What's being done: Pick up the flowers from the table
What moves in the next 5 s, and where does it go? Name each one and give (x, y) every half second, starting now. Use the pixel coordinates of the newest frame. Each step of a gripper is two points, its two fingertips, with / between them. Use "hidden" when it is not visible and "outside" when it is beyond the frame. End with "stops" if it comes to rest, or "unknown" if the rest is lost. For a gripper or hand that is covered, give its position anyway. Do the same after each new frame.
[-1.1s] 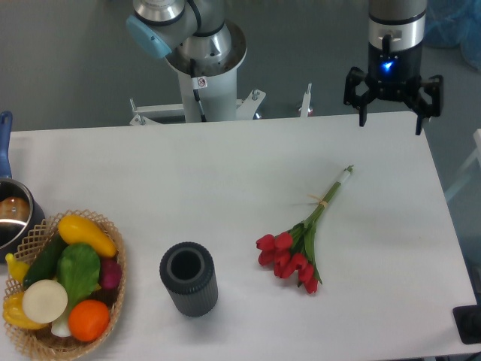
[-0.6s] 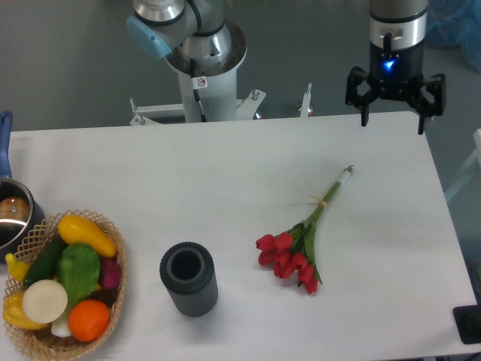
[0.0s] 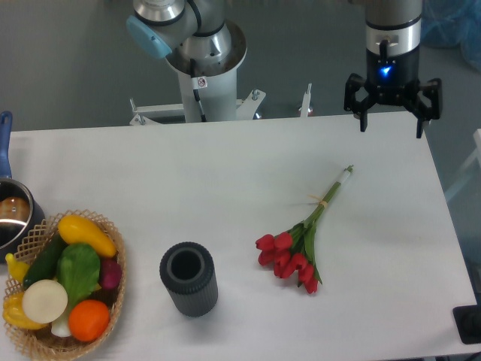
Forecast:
gripper: (416, 134)/(365, 128) (392, 151)/(346, 142) (383, 165)/(340, 154) (379, 177)/(338, 164) (362, 193)/(324, 177) (350, 202)/(317, 181) (343, 211)/(311, 190) (338, 215)/(306, 193) (334, 224)/(303, 202) (336, 226)/(305, 204) (329, 226)/(306, 210)

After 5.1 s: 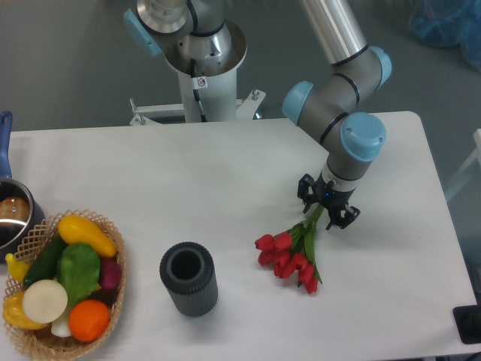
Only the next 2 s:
bunch of red tulips: (304, 238) (306, 240) (307, 241) (315, 252) (323, 262)
gripper: (328, 226)/(306, 210) (324, 224)/(312, 215) (324, 223)/(316, 217) (338, 227)/(331, 223) (340, 242)/(330, 238)

